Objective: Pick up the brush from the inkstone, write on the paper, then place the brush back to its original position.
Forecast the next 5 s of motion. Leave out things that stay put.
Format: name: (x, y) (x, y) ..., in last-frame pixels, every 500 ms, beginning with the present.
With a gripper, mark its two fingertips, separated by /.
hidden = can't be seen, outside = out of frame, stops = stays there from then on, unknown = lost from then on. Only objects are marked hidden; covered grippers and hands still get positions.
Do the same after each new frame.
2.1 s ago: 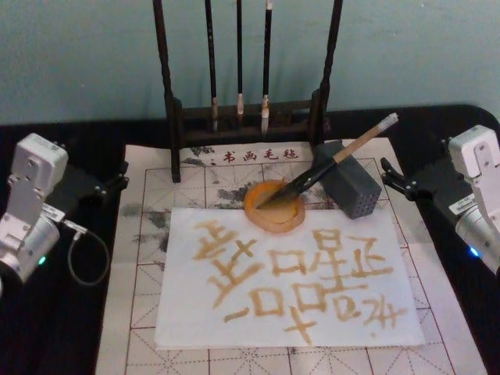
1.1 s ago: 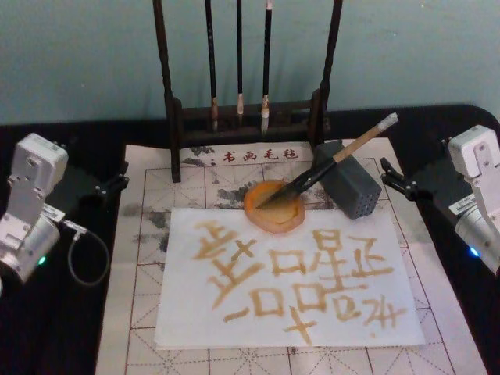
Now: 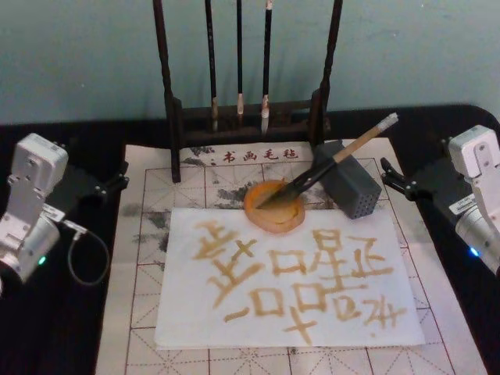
robot's right gripper: (385, 159)/(430, 134) (385, 159)/(430, 134) (384, 158)/(429, 137) (372, 154)/(410, 151) (367, 138)/(395, 155) (356, 127)/(381, 149) (348, 122)/(372, 146) (343, 124)/(367, 147) (343, 124)/(367, 146) (346, 126)/(364, 143) (352, 132)/(359, 139)

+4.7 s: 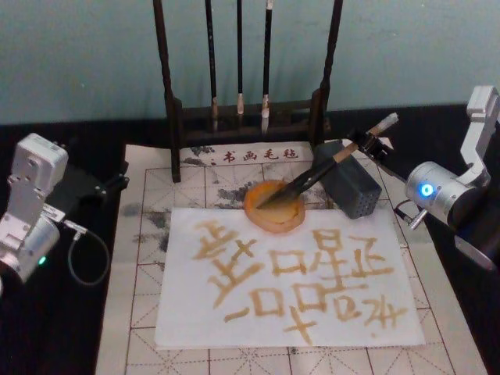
large calligraphy brush with wooden handle: (325, 163) (326, 163) (328, 160) (329, 149) (328, 154) (327, 162) (325, 175) (313, 207) (297, 230) (286, 245) (277, 247)
robot's right gripper: (348, 129)/(362, 141) (353, 133)/(358, 138) (354, 130)/(359, 135) (351, 111)/(357, 115) (345, 100)/(352, 100) (329, 107)/(337, 104) (329, 135)/(336, 130) (312, 170)/(319, 163) (294, 196)/(300, 187) (280, 212)/(286, 202) (269, 216)/(275, 206)

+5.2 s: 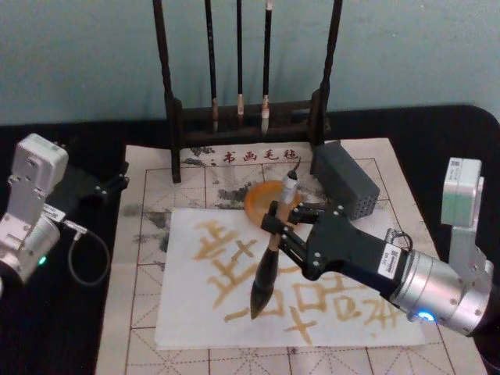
large calligraphy brush with wooden handle: (273, 248) (269, 250) (270, 261) (273, 272) (278, 259) (284, 230) (290, 200) (300, 178) (311, 156) (322, 135) (321, 140)
robot's right gripper: (267, 216)/(273, 206) (262, 218)/(268, 208) (262, 230)/(268, 219) (265, 247)/(270, 236) (267, 258)/(272, 246) (278, 222)/(284, 211) (291, 163)/(298, 156) (300, 128)/(307, 124) (327, 98)/(334, 101) (339, 94)/(346, 98) (341, 104)/(347, 108)

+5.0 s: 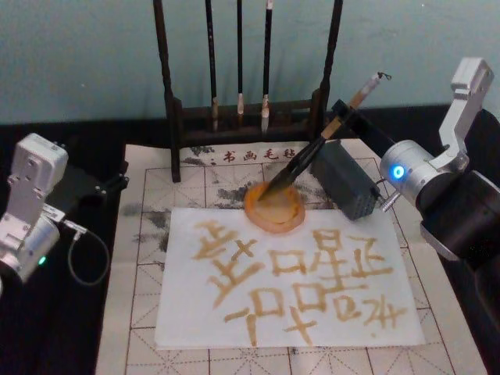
large calligraphy brush with wooden handle: (321, 140) (321, 146) (321, 151) (322, 153) (323, 155) (324, 158) (325, 159) stops
robot's right gripper: (341, 104)/(347, 108) (343, 112)/(349, 117) (344, 118)/(350, 124) (347, 122)/(353, 127) (346, 121)/(353, 127) (339, 114)/(358, 132) (335, 111)/(363, 136) (338, 112)/(366, 137) (343, 116)/(371, 141) (351, 131)/(381, 153) (347, 154)/(383, 160)

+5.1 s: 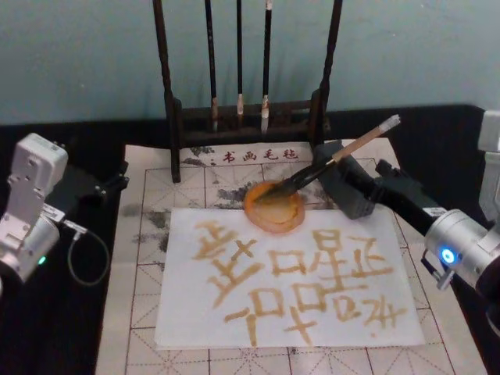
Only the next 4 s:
robot's right gripper: (344, 161)/(382, 162) (332, 186)/(374, 170) (321, 212)/(361, 186) stops

